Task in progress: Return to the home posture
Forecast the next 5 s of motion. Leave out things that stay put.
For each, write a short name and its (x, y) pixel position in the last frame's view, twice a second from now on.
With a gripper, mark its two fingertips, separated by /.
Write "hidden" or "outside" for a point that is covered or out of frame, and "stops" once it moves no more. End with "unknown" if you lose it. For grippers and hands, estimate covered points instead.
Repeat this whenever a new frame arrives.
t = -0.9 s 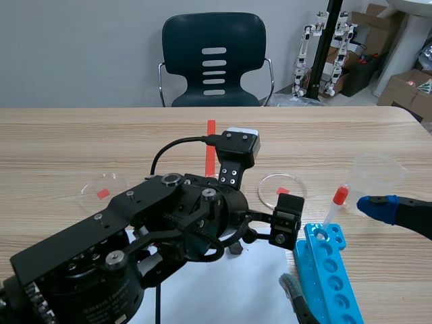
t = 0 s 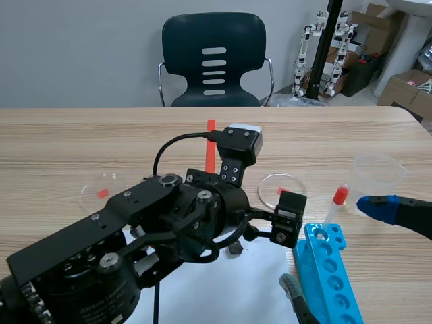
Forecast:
left gripper: (223, 193)/(281, 209) (184, 155)/(235, 174) (106, 154)/(161, 173) (29, 172)/(94, 196) (3, 193)/(80, 233) (20, 208)/(101, 266) (33, 213)/(115, 280) stops

